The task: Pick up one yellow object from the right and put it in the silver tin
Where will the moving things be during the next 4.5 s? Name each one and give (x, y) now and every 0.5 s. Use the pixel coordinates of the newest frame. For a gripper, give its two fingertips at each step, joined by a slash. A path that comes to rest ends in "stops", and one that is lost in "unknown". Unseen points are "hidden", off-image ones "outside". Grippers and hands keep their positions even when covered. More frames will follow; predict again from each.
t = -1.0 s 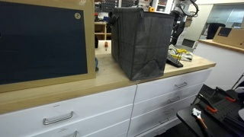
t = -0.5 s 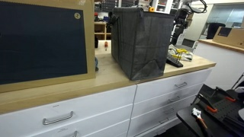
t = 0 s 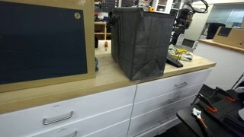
gripper: (182, 34)/(173, 32) (177, 30)/(169, 27) (172, 24)/(167, 20) (169, 26)/(167, 22) (166, 27)/(166, 25) (170, 17)/(170, 14) (181, 10)/(182, 2) outside outside (163, 6)/(163, 2)

